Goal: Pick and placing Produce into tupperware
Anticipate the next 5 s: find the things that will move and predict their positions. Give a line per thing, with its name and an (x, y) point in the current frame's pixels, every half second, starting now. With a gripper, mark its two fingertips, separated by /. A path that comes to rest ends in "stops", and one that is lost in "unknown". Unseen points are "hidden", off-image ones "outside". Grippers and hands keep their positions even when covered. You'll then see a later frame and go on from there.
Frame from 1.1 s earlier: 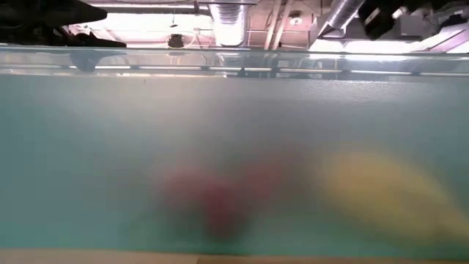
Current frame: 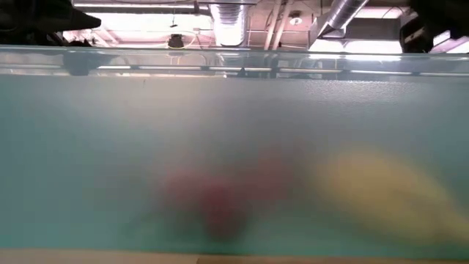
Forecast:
left gripper: (101, 23)/(112, 54) (94, 46)/(107, 71) (77, 58)/(90, 79) (81, 48)/(95, 70) (96, 24)/(114, 52) (102, 20)/(122, 48) (102, 29)/(124, 56) (104, 40)/(125, 64) (105, 49)/(126, 69) (104, 54)/(127, 71) (104, 54)/(127, 71)
right gripper: outside outside outside (388, 25)/(398, 62) (387, 28)/(398, 63) (389, 35)/(395, 66) (392, 45)/(392, 72) (394, 51)/(391, 75) stops

